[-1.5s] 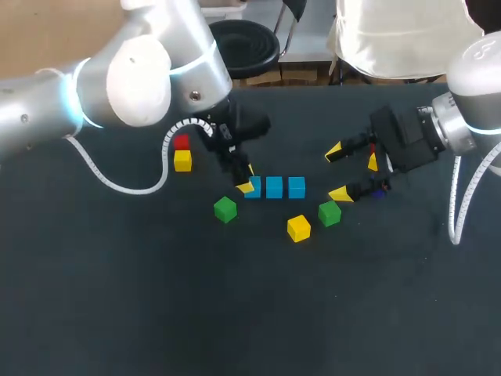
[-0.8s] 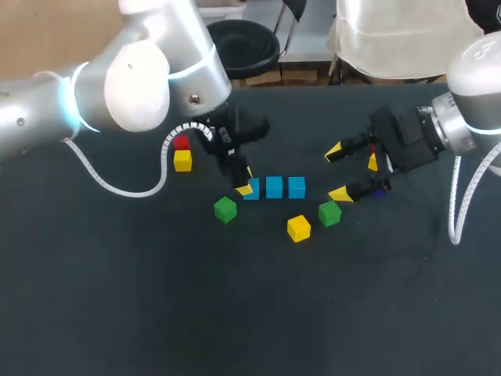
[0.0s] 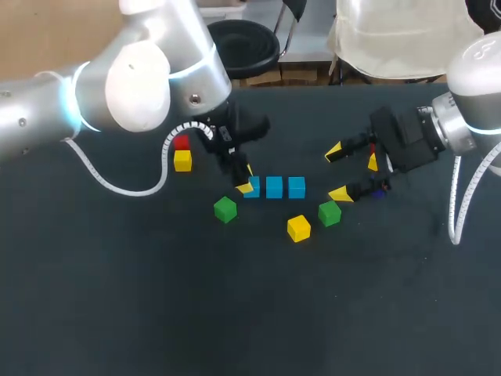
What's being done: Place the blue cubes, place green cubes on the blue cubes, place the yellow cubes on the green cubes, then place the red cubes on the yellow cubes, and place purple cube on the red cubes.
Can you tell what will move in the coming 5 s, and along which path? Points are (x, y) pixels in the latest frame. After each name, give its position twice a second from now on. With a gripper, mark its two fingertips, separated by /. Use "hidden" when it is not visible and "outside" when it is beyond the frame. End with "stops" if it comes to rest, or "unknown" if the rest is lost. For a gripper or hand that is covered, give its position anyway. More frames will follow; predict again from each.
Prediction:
robot's left gripper: (248, 179)/(248, 189) (248, 177)/(248, 187) (249, 178)/(249, 188) (248, 169)/(249, 194) (248, 177)/(249, 188) (248, 177)/(248, 187) (248, 179)/(248, 189) (249, 179)/(249, 189) (248, 180)/(248, 191) (248, 179)/(248, 194) (248, 166)/(248, 192)

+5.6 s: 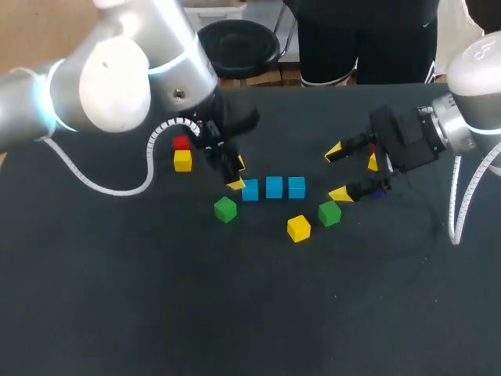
robot's left gripper: (240, 169)/(240, 186) (240, 162)/(241, 185) (239, 160)/(241, 193) (240, 159)/(242, 192) (232, 158)/(235, 190) (236, 159)/(239, 191) (239, 163)/(241, 194) (240, 164)/(242, 195) (243, 166)/(244, 195) (243, 171)/(244, 197) (243, 173)/(244, 193)

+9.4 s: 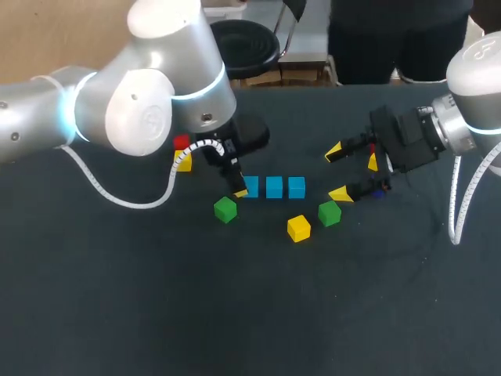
robot's left gripper: (239, 182)/(242, 193) (240, 179)/(244, 194) (245, 158)/(248, 191) (238, 145)/(234, 182) (236, 144)/(234, 179) (236, 141)/(233, 176) (222, 141)/(216, 176) stops
robot's right gripper: (332, 195)/(329, 159) (332, 195)/(329, 159) (332, 195)/(329, 159) (332, 195)/(329, 159) (332, 195)/(329, 159) (332, 195)/(329, 159) (332, 195)/(329, 159) (355, 214)/(336, 176) (339, 234)/(324, 196) (342, 230)/(326, 192) (339, 227)/(325, 196)

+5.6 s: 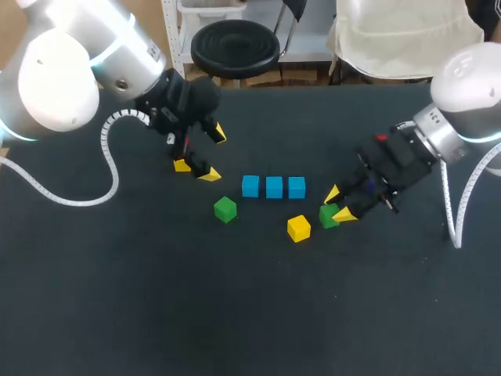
green cube: (330, 216) (323, 195) (308, 179) (296, 176) (291, 176) (290, 180) (288, 181) (289, 180) stops
robot's right gripper: (334, 218)/(328, 205) (326, 198)/(323, 185) (306, 181)/(305, 167) (301, 180)/(300, 166) (290, 179)/(290, 167) (292, 183)/(292, 171) (289, 183)/(289, 170) (289, 183)/(289, 171) (289, 179)/(289, 167) stops

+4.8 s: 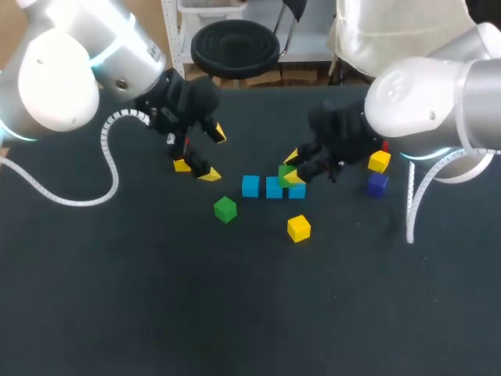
robot's left gripper: (222, 141)/(216, 176) (222, 141)/(216, 176) (222, 141)/(216, 176) (222, 141)/(216, 176) (222, 141)/(216, 176) (222, 141)/(216, 176) (222, 141)/(216, 176) (224, 148)/(215, 183) (232, 176)/(211, 212) (233, 181)/(209, 216) (234, 194)/(205, 226)
robot's right gripper: (288, 178)/(288, 166) (288, 178)/(288, 166) (287, 178)/(288, 166) (287, 183)/(288, 160) (295, 180)/(295, 143) (315, 178)/(309, 140) (340, 179)/(329, 141) stops

